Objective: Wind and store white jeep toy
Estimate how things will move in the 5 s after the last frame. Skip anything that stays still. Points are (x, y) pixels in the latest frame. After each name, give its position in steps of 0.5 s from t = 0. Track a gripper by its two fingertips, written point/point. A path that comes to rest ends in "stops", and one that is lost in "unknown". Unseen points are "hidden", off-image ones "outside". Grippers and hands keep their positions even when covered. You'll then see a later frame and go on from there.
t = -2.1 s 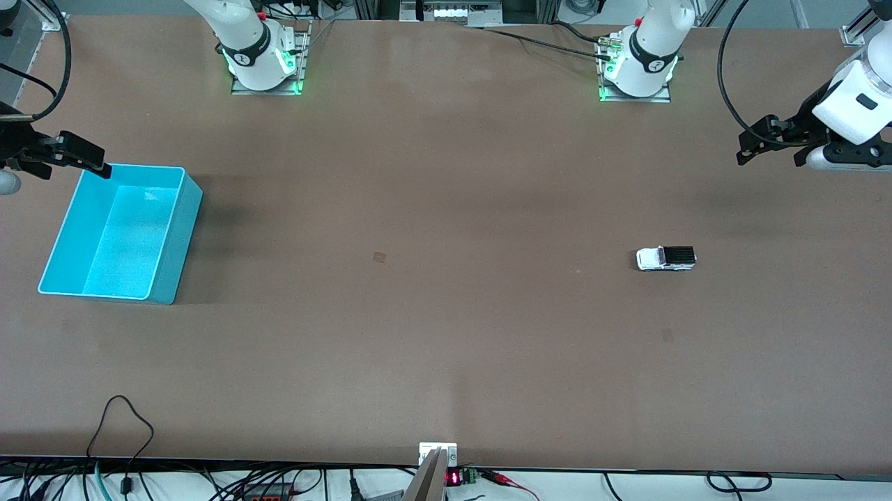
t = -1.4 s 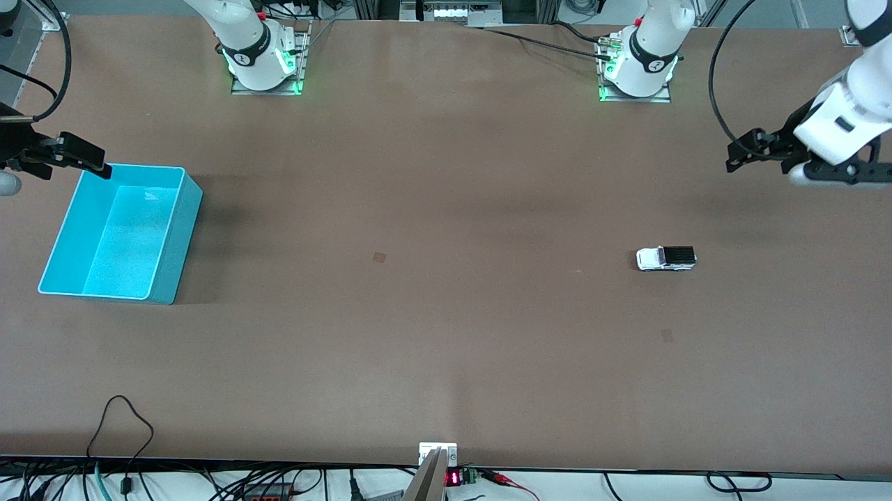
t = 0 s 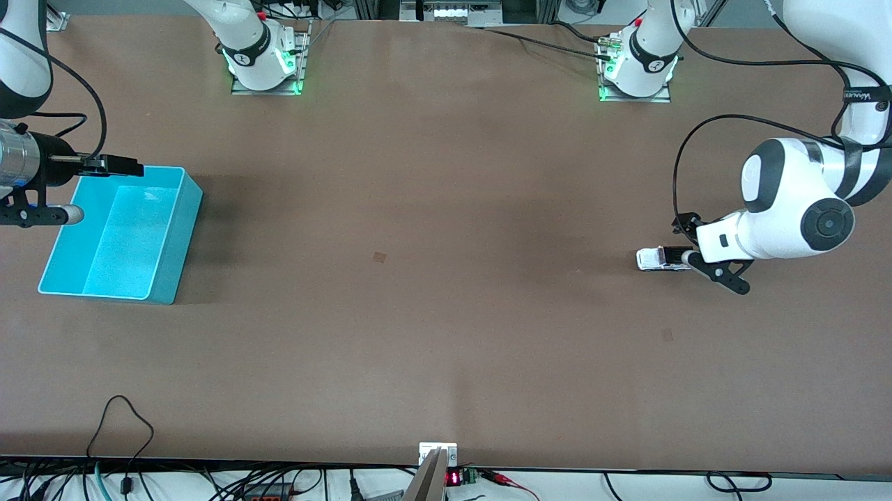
robot's left gripper: (678, 230)/(712, 251) (683, 228)/(701, 263) (682, 230)/(689, 267) (681, 238)/(684, 274) (675, 234)/(678, 269) (676, 237)/(679, 272) (675, 237)/(678, 271) (674, 240)/(678, 275) (674, 242)/(677, 274) (673, 249)/(675, 268) (673, 249)/(675, 268)
robot's right gripper: (92, 169)/(139, 170) (93, 166)/(140, 168) (100, 157)/(146, 159) (107, 152)/(152, 148) (122, 145)/(164, 138) (123, 169)/(162, 147) (174, 186)/(204, 154) stops

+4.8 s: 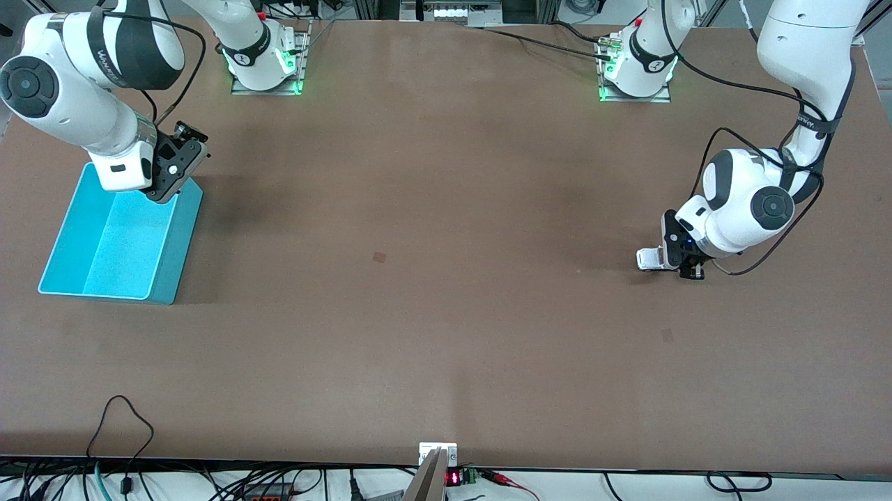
white toy jeep with black roof: (666, 259) (666, 259) (666, 260) (666, 260) (666, 260) (669, 261) (680, 262) (698, 262) (712, 262) (726, 263) (733, 263)
robot's left gripper: (673, 249)/(675, 268) (673, 249)/(675, 268) (674, 251)/(676, 270) (673, 251)/(675, 270) (673, 251)/(675, 270) (674, 251)/(676, 270) (684, 252)/(687, 271) (704, 252)/(707, 271) (717, 252)/(721, 271) (735, 252)/(739, 271) (751, 252)/(754, 271)

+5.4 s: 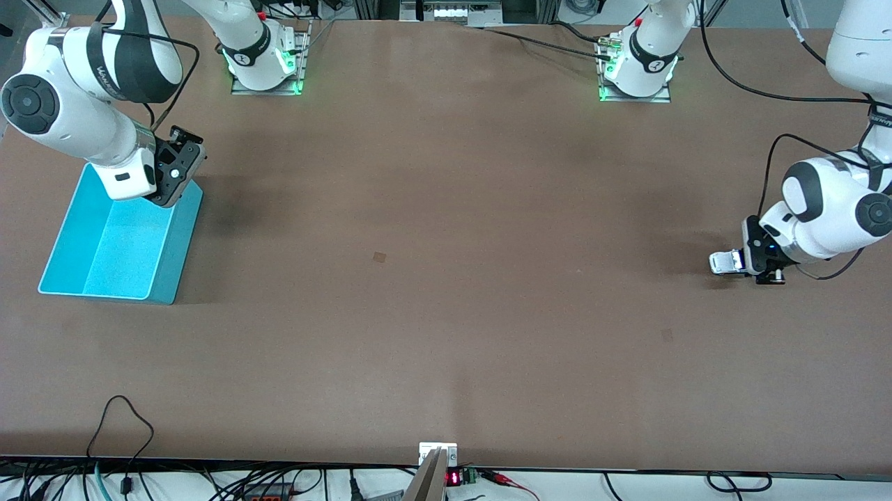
white toy jeep with black roof: (739, 263) (699, 263) (635, 265) (554, 266) (460, 269) (372, 272) (297, 273) (265, 273) (256, 273) stops
robot's left gripper: (744, 251)/(747, 275) (742, 243)/(742, 281) (727, 245)/(724, 283) (695, 245)/(695, 283) (682, 250)/(703, 286) (685, 258)/(723, 283) (706, 262)/(750, 276) (732, 258)/(778, 266) (743, 243)/(792, 246) (752, 222)/(803, 225) (749, 209)/(800, 210)
robot's right gripper: (176, 193)/(199, 158) (176, 193)/(199, 158) (175, 193)/(199, 158) (174, 193)/(196, 158) (172, 194)/(194, 159) (169, 196)/(191, 160) (168, 200)/(188, 164) (163, 224)/(180, 185) (177, 257)/(191, 220) (196, 279)/(205, 241) (238, 290)/(242, 253)

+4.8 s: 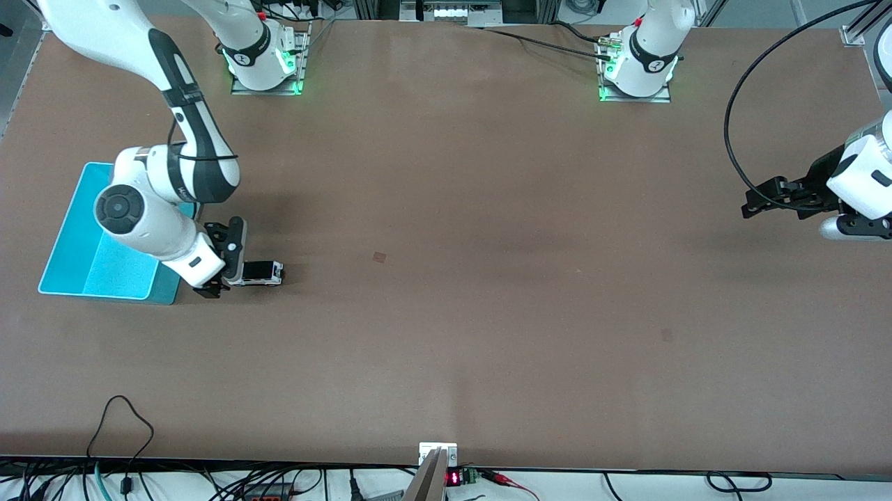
white toy jeep with black roof: (256, 273) (256, 273) (256, 273) (247, 272) (226, 270) (178, 255) (136, 234) (135, 227) (137, 222) stops
robot's left gripper: (746, 213)/(796, 214) (753, 207)/(805, 208) (748, 206)/(799, 206) (752, 203)/(804, 202) (754, 195)/(806, 195) (752, 193)/(804, 192) (750, 188)/(802, 188) (752, 186)/(805, 185) stops
robot's right gripper: (223, 287)/(229, 250) (247, 290)/(250, 254) (252, 288)/(254, 253) (256, 282)/(257, 263) (241, 290)/(244, 271) (165, 263)/(183, 247) (119, 237)/(142, 232) (120, 231)/(142, 231) (121, 223)/(142, 223) (127, 220)/(147, 221) (131, 222)/(151, 222)

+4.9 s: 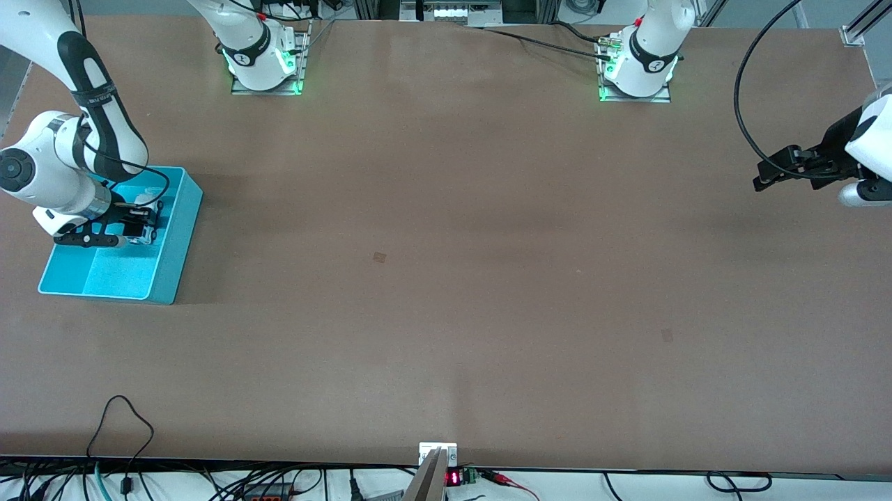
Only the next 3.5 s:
robot's right gripper: (131, 221)/(151, 222) (134, 223)/(155, 224) (128, 224)/(164, 225) (110, 223)/(149, 224) (71, 205)/(116, 206) (21, 184)/(79, 181) (35, 169)/(92, 162) (67, 178)/(122, 168)

